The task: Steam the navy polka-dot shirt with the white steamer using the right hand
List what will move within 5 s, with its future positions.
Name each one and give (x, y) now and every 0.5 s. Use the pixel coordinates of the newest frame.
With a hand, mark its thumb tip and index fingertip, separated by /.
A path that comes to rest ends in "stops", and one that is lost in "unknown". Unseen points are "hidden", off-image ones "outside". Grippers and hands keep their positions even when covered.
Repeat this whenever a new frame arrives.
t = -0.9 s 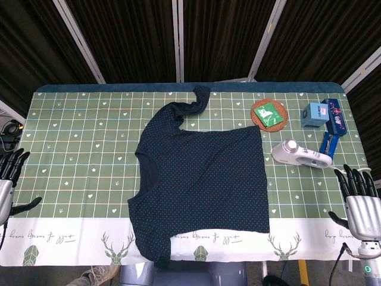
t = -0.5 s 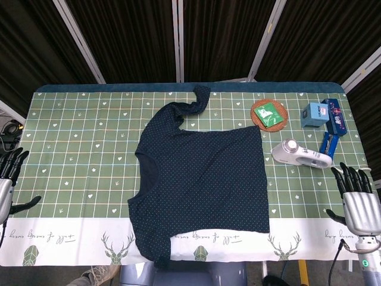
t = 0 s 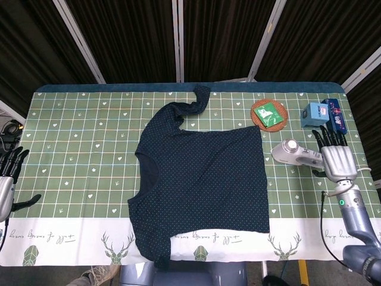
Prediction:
white handheld steamer: (299, 155) (299, 155) (299, 155) (299, 153) (298, 150) (295, 145) (262, 147) (221, 162) (209, 173) (216, 176) (231, 176)
right robot hand: (313, 171)/(313, 130) (308, 166)/(307, 130) (309, 163)/(307, 131) (309, 160)/(308, 134) (308, 156)/(307, 139) (306, 153)/(304, 136) (277, 154)/(272, 135) (236, 164)/(227, 146) (221, 174)/(211, 156) (227, 178)/(217, 160) (242, 177)/(232, 159)

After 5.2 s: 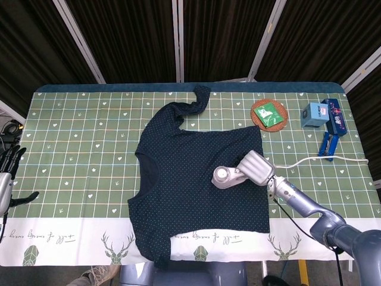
white handheld steamer: (236, 175) (225, 179) (204, 190) (209, 190) (227, 184) (227, 185) (217, 187) (230, 184) (243, 173) (273, 147) (286, 151)
right robot hand: (247, 176)/(237, 159) (235, 179)/(225, 161) (212, 187)/(205, 169) (218, 187)/(211, 169) (237, 182)/(229, 164) (238, 183)/(231, 165) (227, 186)/(219, 167) (239, 183)/(232, 165) (253, 174)/(244, 156) (283, 153)/(275, 133) (291, 155)/(286, 130)

